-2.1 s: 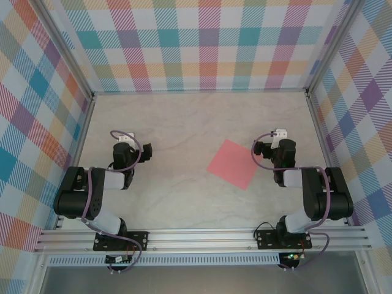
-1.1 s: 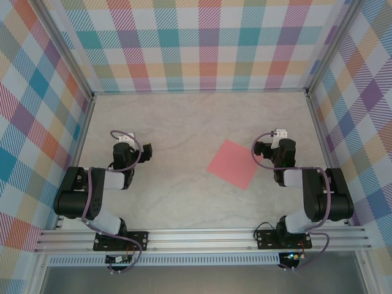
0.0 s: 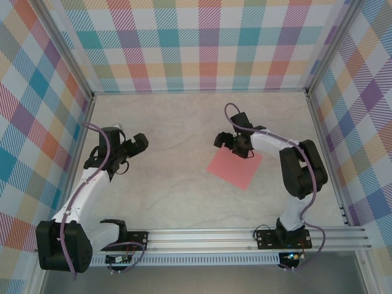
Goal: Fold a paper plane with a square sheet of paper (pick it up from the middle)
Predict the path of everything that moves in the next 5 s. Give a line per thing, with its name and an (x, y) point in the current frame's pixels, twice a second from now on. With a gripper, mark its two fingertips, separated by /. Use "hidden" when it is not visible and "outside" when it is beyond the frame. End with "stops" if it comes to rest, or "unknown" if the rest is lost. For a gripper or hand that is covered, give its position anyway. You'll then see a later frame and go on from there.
pink square paper sheet: (235, 164) (233, 162) (226, 168) (226, 168) (226, 168) (226, 168) (226, 168) (227, 168) (227, 168) (227, 168) (224, 167)
robot's left gripper: (124, 149)/(143, 140) (126, 152)/(144, 142) (127, 152)/(145, 143) (127, 153)/(146, 144) (128, 153)/(146, 144) (128, 154)/(146, 144) (128, 154)/(147, 145) (129, 155)/(147, 146) stops
robot's right gripper: (218, 145)/(236, 152) (210, 140)/(227, 145) (192, 158)/(211, 158) (212, 165)/(232, 158) (215, 170)/(234, 163) (215, 169)/(234, 163) (216, 169)/(233, 163) (218, 168)/(231, 164) (218, 169)/(235, 164) (219, 173)/(237, 169) (220, 171)/(230, 169)

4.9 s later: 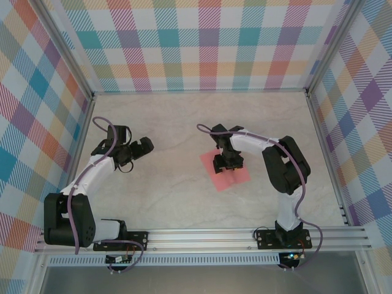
pink square paper sheet: (225, 167) (217, 167) (209, 166) (200, 165) stops
robot's left gripper: (131, 156)/(149, 146) (146, 165)/(157, 156) (164, 165)/(171, 159) (189, 163)/(191, 162) (193, 162)/(194, 162) (194, 161)/(194, 161) (194, 162)/(195, 161) (190, 158)/(195, 156) (187, 159)/(193, 157) stops
robot's right gripper: (221, 172)/(233, 169) (201, 161)/(204, 161) (197, 166)/(201, 167) (200, 168)/(204, 169) (201, 168)/(208, 171) (203, 161)/(214, 162) (203, 163)/(212, 163) (204, 163)/(212, 164) stops

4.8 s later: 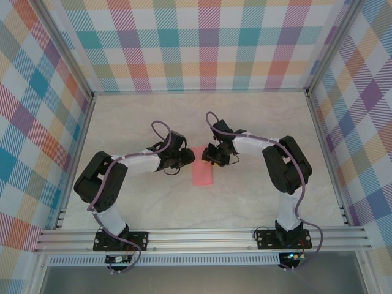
robot's left gripper: (187, 161)/(193, 158) (188, 161)/(193, 159) (192, 161)/(196, 159) (194, 163)/(197, 161) stops
robot's right gripper: (205, 160)/(213, 163) (205, 161)/(213, 163) (205, 161)/(213, 164) (205, 161)/(213, 164) (205, 160)/(213, 163) (208, 158)/(211, 158) (203, 163)/(205, 164) (208, 167)/(210, 168) (210, 175)/(212, 176) (211, 177)/(213, 178) (211, 179)/(213, 180)

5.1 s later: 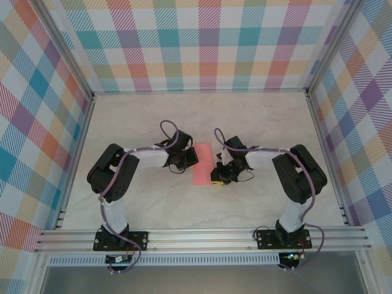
robot's left gripper: (196, 162)/(196, 162) (196, 162)/(196, 162) (196, 162)/(197, 162) (196, 162)/(197, 162) (196, 162)/(197, 162) (196, 162)/(197, 162) (196, 162)/(197, 162) (196, 162)/(197, 162) (196, 164)/(198, 163) (204, 154)/(205, 153) (207, 153)/(208, 153)
robot's right gripper: (211, 182)/(213, 183) (206, 159)/(208, 160) (207, 158)/(209, 159) (207, 151)/(209, 152) (206, 147)/(208, 148) (206, 145)/(208, 147) (207, 144)/(209, 146) (212, 160)/(214, 161) (211, 163)/(212, 164) (206, 167)/(207, 167) (206, 167)/(207, 168)

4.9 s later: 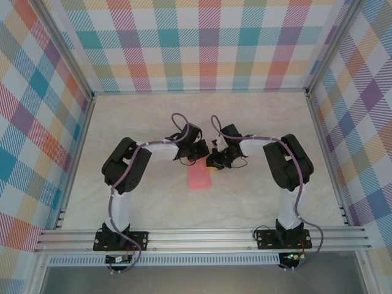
robot's left gripper: (207, 153)/(208, 153) (207, 153)/(207, 153) (207, 153)/(207, 153) (207, 154)/(208, 153) (197, 148)/(202, 146) (184, 167)/(191, 164) (181, 175)/(191, 170) (185, 181)/(193, 176) (190, 179)/(193, 177) (189, 180)/(190, 179) (188, 180)/(188, 179)
robot's right gripper: (206, 167)/(207, 168) (206, 170)/(207, 171) (209, 186)/(210, 186) (209, 171)/(210, 172) (211, 160)/(213, 160) (201, 152)/(204, 153) (203, 152)/(206, 153) (203, 152)/(206, 154) (202, 152)/(206, 153) (202, 151)/(207, 152) (207, 165)/(213, 166)

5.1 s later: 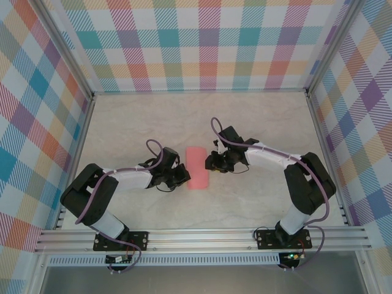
robot's left gripper: (189, 179)/(189, 179) (190, 180)/(191, 179) (194, 177)/(197, 174) (197, 175)/(200, 172) (194, 180)/(199, 176) (198, 174)/(201, 171) (197, 175)/(200, 173) (194, 179)/(196, 177) (193, 180)/(197, 177) (194, 179)/(198, 176) (200, 171)/(204, 168)
robot's right gripper: (207, 168)/(211, 169) (206, 171)/(209, 172) (204, 174)/(207, 175) (204, 174)/(207, 175) (204, 174)/(207, 175) (204, 174)/(207, 175) (202, 169)/(204, 170) (199, 173)/(201, 174) (200, 170)/(202, 171) (204, 172)/(206, 172) (203, 172)/(205, 172)

